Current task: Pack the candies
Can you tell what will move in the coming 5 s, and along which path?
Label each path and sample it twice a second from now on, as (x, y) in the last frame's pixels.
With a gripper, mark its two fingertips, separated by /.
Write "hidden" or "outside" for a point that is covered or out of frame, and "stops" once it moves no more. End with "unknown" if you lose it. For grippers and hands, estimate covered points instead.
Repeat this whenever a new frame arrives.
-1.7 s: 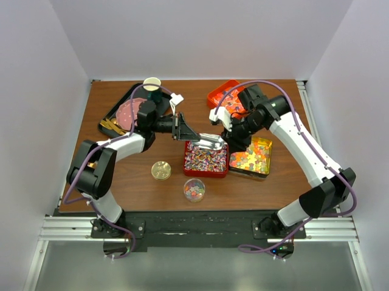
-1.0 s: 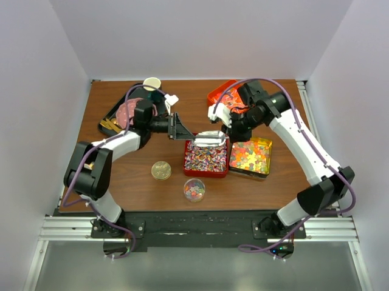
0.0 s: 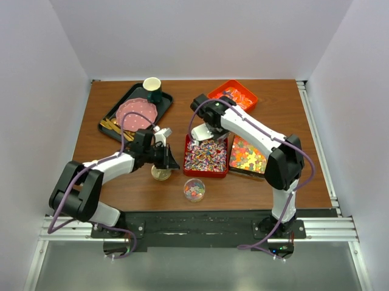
metal scoop: (217, 136) (213, 144) (209, 151) (210, 154) (215, 155) (216, 157) (212, 165) (209, 164) (205, 158) (198, 150) (194, 145)
red tin of swirl lollipops: (206, 155) (207, 156) (209, 157) (209, 157) (210, 157) (210, 157) (209, 160) (210, 160) (210, 156) (205, 150) (199, 147)
robot's left gripper: (179, 167)/(179, 167) (183, 170)/(183, 170) (186, 170)/(186, 170) (186, 170)/(186, 170) (187, 173)/(187, 173) (189, 176)/(189, 176) (190, 175)/(190, 175) (189, 166)/(189, 166) (190, 164)/(190, 164) (178, 157)/(178, 157) (173, 154)/(173, 154)
robot's right gripper: (233, 125)/(232, 123) (231, 132)/(230, 130) (225, 140)/(223, 138) (230, 140)/(229, 138) (233, 142)/(232, 140) (232, 145)/(231, 144) (227, 157)/(226, 156) (223, 163)/(223, 161) (222, 163)/(222, 162) (214, 160)/(215, 159) (207, 154)/(208, 153)

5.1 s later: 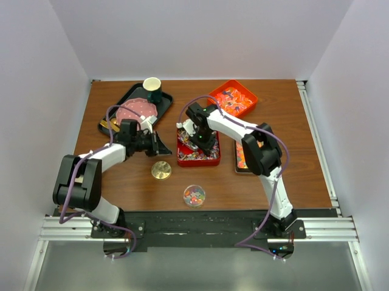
metal scoop: (193, 144) (194, 137) (198, 135) (206, 154) (211, 183) (201, 188) (197, 188) (196, 188) (204, 162) (232, 113) (233, 113)
robot's left gripper: (171, 153)/(171, 153) (169, 146)/(169, 146) (165, 143)/(165, 143) (157, 142)/(165, 144) (153, 141)/(162, 143) (152, 140)/(161, 142) (152, 140)/(161, 142) (153, 138)/(162, 140) (163, 133)/(172, 136) (189, 123)/(190, 124) (201, 126)/(201, 126)
robot's right gripper: (207, 154)/(208, 153) (206, 150)/(207, 148) (212, 147)/(213, 146) (222, 155)/(222, 153) (232, 174)/(230, 172) (225, 170)/(224, 168) (223, 167)/(221, 165) (221, 165)/(220, 163) (229, 158)/(228, 156) (250, 124)/(251, 122) (250, 126)/(251, 124)

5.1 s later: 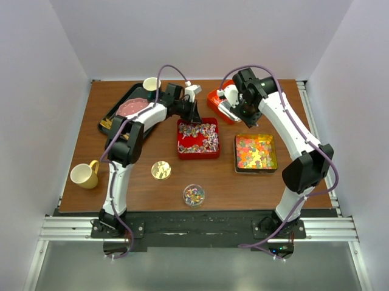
metal scoop: (233, 113) (230, 103) (239, 91) (254, 89) (255, 92) (253, 94) (252, 94) (250, 95) (243, 108) (228, 131) (229, 133)
red tin of swirl lollipops: (198, 139) (196, 122) (195, 121) (195, 121) (195, 121) (195, 121) (192, 122) (181, 129) (173, 139) stops
orange tray of lollipops: (232, 101) (232, 101) (232, 101) (233, 102) (232, 102) (231, 102) (231, 108) (223, 126) (215, 141) stops
gold tin of star candies: (255, 154) (255, 154) (255, 154) (255, 154) (255, 154) (255, 154) (255, 154) (256, 158) (255, 170) stops
robot's left gripper: (201, 121)/(201, 121) (185, 105)/(185, 105) (220, 103)/(223, 105) (236, 108)/(241, 110) (233, 109)/(240, 114) (236, 115)/(237, 116) (225, 121)/(225, 121) (210, 140)/(210, 140) (200, 153)/(201, 155) (186, 143)/(186, 143) (184, 155)/(184, 155)
robot's right gripper: (250, 126)/(251, 124) (238, 118)/(240, 117) (252, 106)/(253, 105) (265, 107)/(267, 106) (265, 110)/(266, 109) (264, 111)/(265, 110) (262, 111)/(264, 110) (261, 112)/(262, 111) (259, 121)/(260, 119) (251, 124)/(250, 122) (246, 115)/(245, 113)

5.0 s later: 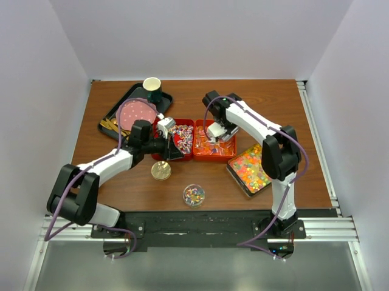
metal scoop: (230, 133) (221, 131) (213, 140) (209, 148) (204, 154) (207, 152) (209, 150) (208, 167) (201, 182) (194, 185) (178, 162)
orange tray of lollipops: (215, 141) (215, 141) (214, 142) (211, 147) (209, 150) stops
robot's left gripper: (184, 155)/(184, 155) (185, 161)/(185, 161) (186, 165)/(186, 165) (187, 165)/(187, 165) (188, 164)/(188, 164) (185, 161)/(185, 161) (181, 156)/(182, 157) (171, 146)/(172, 147) (167, 142)/(168, 143) (167, 145)/(167, 145) (175, 153)/(175, 153)
robot's right gripper: (247, 116)/(245, 115) (241, 113)/(239, 111) (231, 125)/(229, 123) (228, 142)/(227, 141) (222, 151)/(222, 150) (227, 154)/(226, 152) (232, 145)/(231, 143) (231, 150)/(229, 149) (218, 158)/(217, 156) (217, 158)/(215, 156) (206, 153)/(206, 151)

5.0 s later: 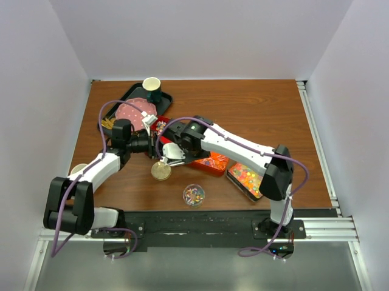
metal scoop: (178, 162) (179, 159) (178, 157) (177, 151) (212, 142) (222, 140) (224, 145) (217, 150) (206, 156) (200, 160) (199, 159)
robot's left gripper: (175, 153)/(175, 153) (174, 147)/(174, 147) (173, 145)/(173, 145) (173, 148)/(173, 148) (172, 151)/(172, 151) (177, 160)/(177, 160) (178, 161)/(178, 161) (179, 161)/(179, 161) (181, 162)/(181, 162) (181, 164)/(181, 164) (175, 160)/(175, 160)
robot's right gripper: (207, 153)/(207, 151) (207, 153)/(207, 151) (206, 153)/(206, 151) (198, 144)/(198, 142) (234, 135)/(234, 133) (241, 131)/(241, 128) (246, 135)/(246, 133) (238, 139)/(237, 137) (226, 145)/(226, 143) (222, 158)/(222, 156) (217, 162)/(217, 160)

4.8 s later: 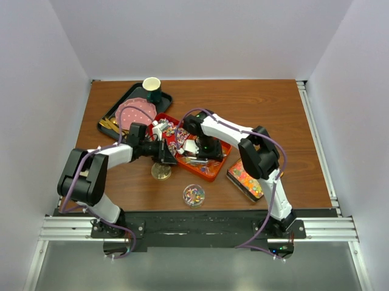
metal scoop: (199, 161) (200, 157) (202, 153) (206, 169) (205, 185) (204, 182) (229, 158) (257, 132) (263, 130) (266, 129) (266, 129)
robot's left gripper: (177, 162)/(177, 162) (173, 158)/(173, 158) (170, 152)/(170, 152) (163, 148)/(163, 148) (161, 145)/(161, 145) (161, 144)/(161, 144) (156, 144)/(162, 146) (149, 146)/(159, 154) (146, 153)/(155, 168) (156, 159)/(162, 176) (160, 158)/(165, 174)
robot's right gripper: (221, 161)/(221, 159) (213, 161)/(214, 159) (222, 158)/(222, 156) (231, 160)/(231, 158) (229, 165)/(228, 163) (226, 163)/(224, 162) (256, 154)/(256, 152) (272, 149)/(274, 148) (267, 142)/(273, 140) (258, 140)/(274, 136) (255, 138)/(270, 134)

